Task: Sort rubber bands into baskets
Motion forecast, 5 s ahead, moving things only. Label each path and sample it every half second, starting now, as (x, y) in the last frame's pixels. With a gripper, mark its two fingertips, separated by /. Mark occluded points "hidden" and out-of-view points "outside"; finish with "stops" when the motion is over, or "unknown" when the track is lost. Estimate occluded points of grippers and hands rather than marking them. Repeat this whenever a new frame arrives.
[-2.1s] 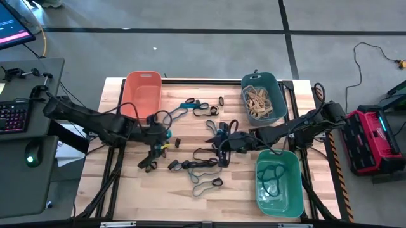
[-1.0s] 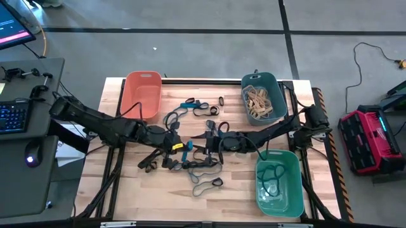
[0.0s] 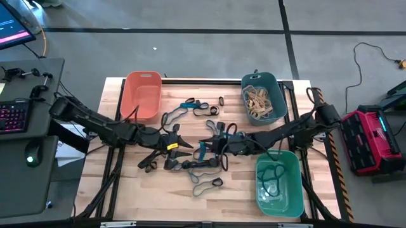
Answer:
blue rubber band: (200, 152) (221, 151) (240, 167) (258, 178) (268, 172) (270, 171) (270, 171) hidden (270, 171) stops
robot's left gripper: (193, 148)/(192, 154) (191, 149)/(190, 155) (190, 150)/(189, 155) (190, 150)/(189, 155) (190, 150)/(189, 155) (190, 149)/(189, 154) (189, 141)/(189, 146) (188, 143)/(188, 143) stops
robot's right gripper: (200, 142)/(200, 142) (218, 145)/(218, 145) (245, 154)/(245, 154) (267, 169)/(267, 169) (280, 166)/(280, 166) (280, 166)/(282, 165) (275, 165)/(281, 160) (252, 153)/(256, 147) (228, 145)/(230, 138) (227, 138)/(232, 129) (227, 138)/(231, 128)

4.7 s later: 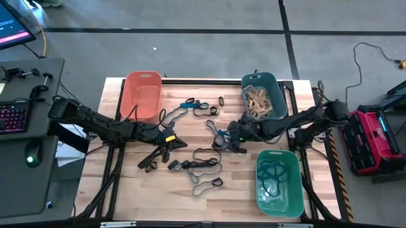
blue rubber band: (230, 137) (229, 136) hidden (226, 148) (246, 161) (265, 174) hidden hidden hidden hidden hidden
robot's left gripper: (187, 146)/(187, 146) (187, 146)/(187, 146) (187, 146)/(187, 146) (187, 146)/(187, 146) (187, 146)/(187, 146) (186, 150)/(186, 150) (181, 166)/(181, 166) (179, 165)/(178, 168) (183, 158)/(181, 164) (182, 161)/(181, 164) (181, 162)/(180, 163)
robot's right gripper: (226, 138)/(231, 128) (227, 138)/(231, 129) (224, 134)/(224, 134) (228, 136)/(228, 135) (258, 160)/(258, 160) (274, 170)/(274, 170) (266, 173)/(269, 170) (265, 173)/(270, 167) stops

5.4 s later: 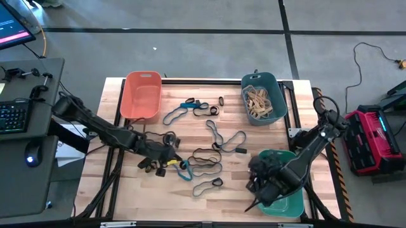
blue rubber band: (183, 170) (193, 158) (195, 153) (203, 152) (213, 151) (228, 155) (249, 166) (266, 175) hidden hidden hidden
robot's left gripper: (182, 159)/(182, 160) (192, 147)/(192, 147) (193, 144)/(193, 144) (193, 144)/(193, 144) (193, 139)/(194, 143) (196, 146)/(196, 151) (196, 147)/(196, 152) (194, 153)/(193, 158) (188, 162)/(187, 167) (187, 144)/(187, 148) (181, 126)/(181, 126)
robot's right gripper: (249, 171)/(255, 163) (216, 154)/(220, 145) (197, 151)/(201, 142) (194, 149)/(196, 144) (202, 146)/(202, 146) (239, 164)/(239, 164) (272, 173)/(272, 173) (272, 176)/(274, 174) (268, 175)/(274, 168) (253, 170)/(257, 163) (236, 153)/(237, 152)

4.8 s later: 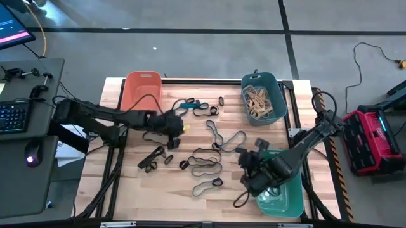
blue rubber band: (190, 106) (190, 106) (190, 106) (190, 106) (190, 106) (190, 106) (189, 111) (189, 118) (189, 125) (191, 135) (193, 140)
robot's left gripper: (184, 131)/(184, 132) (179, 121)/(179, 121) (177, 115)/(178, 118) (178, 117)/(179, 121) (184, 121)/(184, 121) (182, 117)/(182, 119) (180, 117)/(181, 120) (182, 119)/(182, 119) (190, 125)/(190, 125) (197, 137)/(197, 137) (197, 138)/(197, 138)
robot's right gripper: (243, 157)/(243, 157) (228, 150)/(228, 150) (214, 151)/(214, 151) (213, 150)/(213, 150) (212, 142)/(212, 142) (207, 143)/(209, 137) (207, 144)/(209, 137) (207, 144)/(209, 138) (204, 141)/(206, 135) (201, 137)/(204, 128) (201, 137)/(204, 129)

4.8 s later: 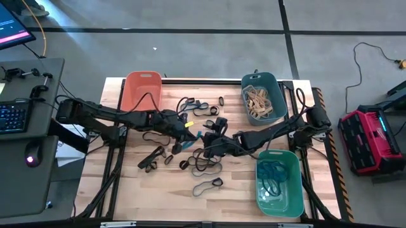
blue rubber band: (192, 141) (196, 138) (197, 144) (198, 142) (199, 141) hidden (254, 174) (260, 173) (267, 172) (269, 172) hidden
robot's left gripper: (197, 139)/(197, 139) (197, 137)/(197, 137) (197, 142)/(197, 142) (197, 143)/(197, 143) (198, 141)/(197, 144) (199, 141)/(198, 146) (199, 141)/(197, 146) (198, 141)/(197, 146) (198, 141)/(197, 146) (202, 143)/(202, 148) (204, 146)/(204, 146)
robot's right gripper: (200, 134)/(203, 126) (204, 140)/(208, 131) (203, 138)/(205, 130) (202, 134)/(202, 134) (208, 136)/(208, 135) (233, 149)/(233, 149) (263, 166)/(263, 166) (283, 175)/(283, 175) (288, 170)/(289, 170) (274, 169)/(279, 162) (245, 154)/(248, 147)

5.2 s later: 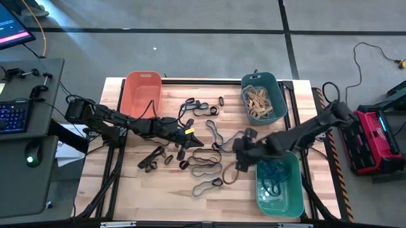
gray rubber band: (233, 141) hidden hidden hidden hidden (267, 188) hidden hidden hidden (272, 196) (272, 196)
robot's left gripper: (204, 146)/(204, 146) (203, 148)/(203, 148) (203, 150)/(203, 150) (203, 150)/(203, 150) (203, 150)/(203, 150) (202, 150)/(202, 150) (201, 151)/(201, 151) (188, 165)/(188, 165) (186, 171)/(186, 171) stops
robot's right gripper: (234, 152)/(236, 145) (225, 153)/(227, 146) (226, 152)/(227, 148) (230, 153)/(230, 153) (248, 164)/(248, 164) (272, 177)/(272, 177) (267, 194)/(269, 192) (252, 187)/(256, 179) (225, 171)/(228, 165) (219, 167)/(223, 161) (222, 162)/(223, 161)

